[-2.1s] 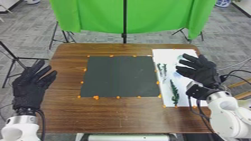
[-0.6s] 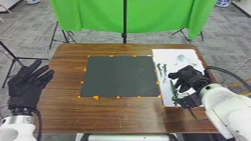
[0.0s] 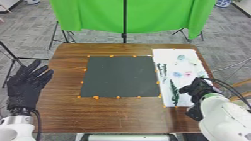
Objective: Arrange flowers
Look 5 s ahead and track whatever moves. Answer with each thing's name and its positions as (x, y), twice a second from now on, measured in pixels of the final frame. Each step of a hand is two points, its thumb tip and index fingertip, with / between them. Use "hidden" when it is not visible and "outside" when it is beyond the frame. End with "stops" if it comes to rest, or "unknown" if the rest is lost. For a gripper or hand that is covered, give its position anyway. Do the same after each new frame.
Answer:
green fern sprig: (175, 93) (175, 93) (175, 93) (175, 93) (175, 92) (178, 88) (165, 73) (134, 64) hidden hidden (96, 87)
left black-gloved robot hand: (23, 67)/(39, 61) (23, 66)/(40, 60) (24, 66)/(40, 60) (24, 66)/(40, 60) (22, 66)/(38, 59) (15, 62)/(34, 56) (14, 58)/(34, 50) (20, 47)/(40, 39) (32, 36)/(52, 27) (28, 31)/(49, 22) (24, 27)/(46, 16)
right black-gloved robot hand: (180, 91)/(189, 93) (175, 95)/(183, 95) (170, 99)/(176, 98) (171, 98)/(175, 96) (172, 98)/(176, 96) (176, 93)/(180, 90) (162, 77)/(166, 75) (124, 68)/(128, 65) (104, 73)/(107, 71) (102, 80)/(104, 77) (99, 86)/(101, 83)

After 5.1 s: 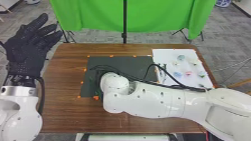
left black-gloved robot hand: (23, 26)/(46, 15) (22, 28)/(44, 18) (22, 30)/(45, 21) (26, 29)/(48, 21) (31, 27)/(52, 18) (22, 34)/(44, 25) (22, 48)/(41, 40) (20, 53)/(40, 46) stops
right black-gloved robot hand: (98, 88)/(101, 85) (103, 89)/(105, 84) (103, 91)/(106, 86) (100, 92)/(104, 87) (98, 94)/(102, 88) (98, 89)/(104, 85) (112, 65)/(121, 69) (164, 59)/(172, 66) (195, 71)/(205, 76) (203, 88)/(211, 90) (202, 96)/(210, 96)

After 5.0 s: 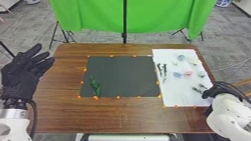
branching sprig with yellow-green buds: (203, 91) (202, 93) (199, 91) (169, 81) (133, 71) (124, 76) (116, 81) (111, 84) (112, 84) stops
left black-gloved robot hand: (20, 53)/(40, 45) (20, 53)/(41, 45) (20, 53)/(40, 45) (21, 50)/(41, 42) (23, 45)/(43, 38) (27, 41)/(47, 33) (30, 36)/(51, 29) (29, 39)/(50, 31) (27, 48)/(47, 41) (27, 50)/(46, 43) (26, 51)/(46, 43)
right black-gloved robot hand: (202, 96)/(210, 96) (206, 98)/(210, 96) (204, 93)/(208, 92) (174, 82)/(178, 80) (137, 69)/(141, 68) (128, 75)/(132, 73) (119, 80)/(122, 78) (112, 82)/(117, 82) (120, 82)/(126, 85) (120, 88)/(126, 88) (116, 94)/(122, 91)

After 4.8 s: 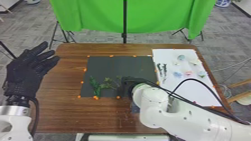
dark forked sprig: (162, 72) (162, 72) (162, 72) hidden (162, 72) (162, 72) (163, 72) (157, 73) (147, 76) (140, 83) (137, 87)
left black-gloved robot hand: (26, 50)/(46, 43) (24, 51)/(45, 44) (19, 52)/(40, 44) (14, 55)/(36, 47) (13, 58)/(36, 49) (15, 58)/(37, 49) (16, 58)/(37, 50) (16, 58)/(37, 50) (15, 57)/(37, 49) (16, 56)/(38, 48) (17, 56)/(39, 48)
right black-gloved robot hand: (119, 92)/(124, 90) (114, 95)/(120, 92) (124, 83)/(131, 82) (144, 68)/(152, 70) (154, 72)/(161, 72) (157, 76)/(162, 74) (161, 75)/(165, 73) (156, 75)/(160, 74) (146, 78)/(150, 76) (140, 86)/(143, 83) (136, 89)/(141, 86)

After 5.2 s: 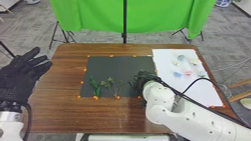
left black-gloved robot hand: (18, 56)/(39, 48) (18, 57)/(39, 49) (19, 58)/(40, 50) (20, 57)/(41, 50) (21, 56)/(42, 49) (22, 56)/(43, 48) (23, 55)/(43, 47) (19, 43)/(41, 35) (15, 34)/(39, 25) (13, 29)/(38, 19) (15, 32)/(38, 22)
right black-gloved robot hand: (136, 89)/(141, 86) (151, 83)/(158, 82) (166, 77)/(174, 78) (172, 76)/(180, 76) (173, 77)/(179, 76) (172, 77)/(177, 75) (167, 70)/(172, 69) (121, 69)/(125, 68) (97, 74)/(100, 72) (84, 80)/(85, 76) (80, 84)/(81, 79)

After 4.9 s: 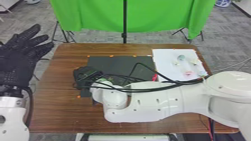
pink flower: (188, 73) (188, 73) (188, 73) (188, 73) hidden hidden hidden hidden hidden hidden (177, 72)
left black-gloved robot hand: (16, 35)/(39, 25) (12, 23)/(37, 14) (12, 31)/(37, 22) (1, 46)/(24, 37) (0, 55)/(23, 46) (3, 55)/(26, 46) (6, 54)/(29, 46) (8, 53)/(31, 45) stops
right black-gloved robot hand: (79, 85)/(80, 80) (83, 82)/(85, 77) (87, 78)/(91, 75) (107, 63)/(115, 63) (153, 62)/(162, 63) (178, 70)/(186, 71) (185, 74)/(191, 73) (183, 74)/(188, 73) (183, 73)/(188, 71) (180, 74)/(184, 71) (177, 74)/(181, 72)

